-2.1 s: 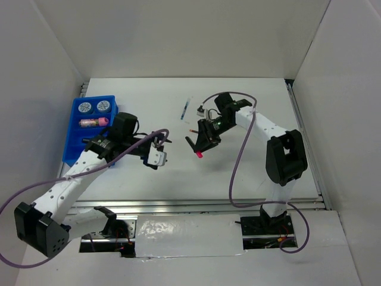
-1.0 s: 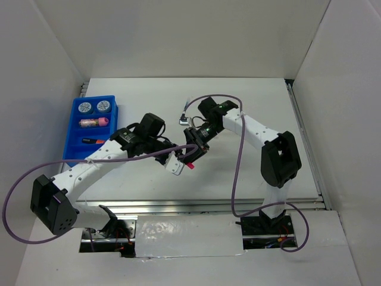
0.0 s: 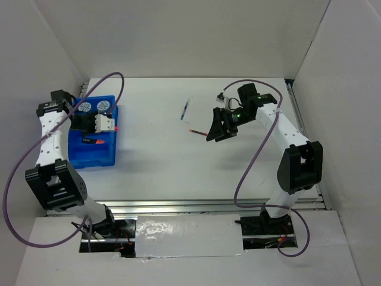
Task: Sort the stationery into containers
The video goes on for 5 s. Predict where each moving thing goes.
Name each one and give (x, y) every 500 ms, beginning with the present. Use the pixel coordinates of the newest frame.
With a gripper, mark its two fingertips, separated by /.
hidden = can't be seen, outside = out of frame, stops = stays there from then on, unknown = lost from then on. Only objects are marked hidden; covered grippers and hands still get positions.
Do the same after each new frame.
pink and black highlighter: (107, 128) hidden hidden (98, 137) (99, 138) (99, 138) (99, 138) (99, 138) hidden (99, 138) (99, 138)
thin orange pen: (202, 133) (202, 133) (202, 133) (202, 133) (202, 133) (202, 133) (202, 133) (203, 131) (186, 142) (177, 154) (176, 155)
robot's left gripper: (105, 127)/(105, 131) (87, 130)/(87, 133) (91, 129)/(90, 132) (92, 133)/(92, 143) (83, 97)/(89, 112) (102, 105)/(110, 122) (105, 104)/(114, 122) (109, 104)/(117, 121) (150, 130)/(150, 147) (170, 145)/(167, 159) (172, 149)/(170, 157)
robot's right gripper: (207, 139)/(215, 140) (207, 140)/(215, 141) (208, 141)/(218, 141) (213, 137)/(223, 137) (216, 123)/(221, 120) (212, 128)/(217, 123) (205, 135)/(209, 130) (209, 134)/(209, 134) (193, 146)/(193, 146) (179, 156)/(179, 156) (178, 158)/(178, 158)

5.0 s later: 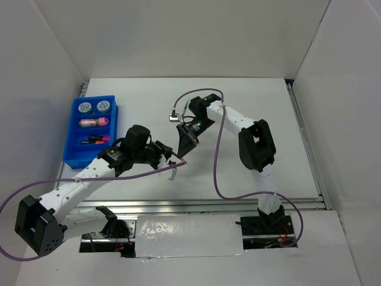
thin orange pen: (176, 155) (176, 156) (162, 153) (108, 140) (91, 144) (95, 153) stops
robot's left gripper: (172, 149)/(170, 157) (172, 152)/(171, 155) (157, 152)/(157, 154) (91, 135)/(91, 136) (80, 144)/(80, 145) (86, 142)/(86, 151) (78, 109)/(83, 124) (86, 93)/(101, 108) (98, 99)/(111, 111) (173, 92)/(183, 96) (179, 104)/(187, 106)
robot's right gripper: (178, 158)/(178, 158) (177, 159)/(177, 159) (181, 151)/(183, 153) (200, 136)/(204, 138) (200, 140)/(204, 143) (200, 141)/(205, 143) (201, 119)/(211, 121) (177, 98)/(190, 99) (181, 108)/(194, 110) (229, 91)/(242, 97) (227, 111)/(240, 117)

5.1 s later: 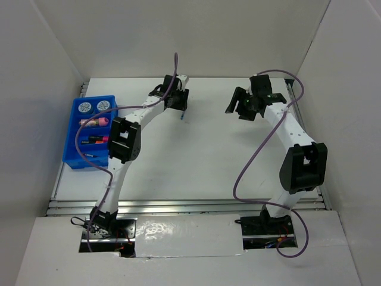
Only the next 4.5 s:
thin blue pen: (185, 109) (185, 109) (182, 112) (160, 122) (102, 114) (96, 133) (96, 148) (97, 148) (96, 151) (95, 151)
robot's left gripper: (179, 106)/(186, 108) (180, 110)/(187, 111) (184, 111)/(185, 112) (168, 111)/(170, 112) (92, 109)/(93, 110) (87, 146)/(87, 148) (85, 147)/(84, 149) (90, 146)/(90, 148) (92, 141)/(91, 149) (139, 91)/(149, 107)
robot's right gripper: (227, 111)/(240, 117) (228, 111)/(240, 116) (228, 110)/(240, 116) (228, 111)/(240, 116) (221, 113)/(233, 117) (218, 115)/(230, 118) (217, 116)/(229, 118) (217, 116)/(229, 119) (217, 116)/(229, 119) (223, 114)/(241, 115)

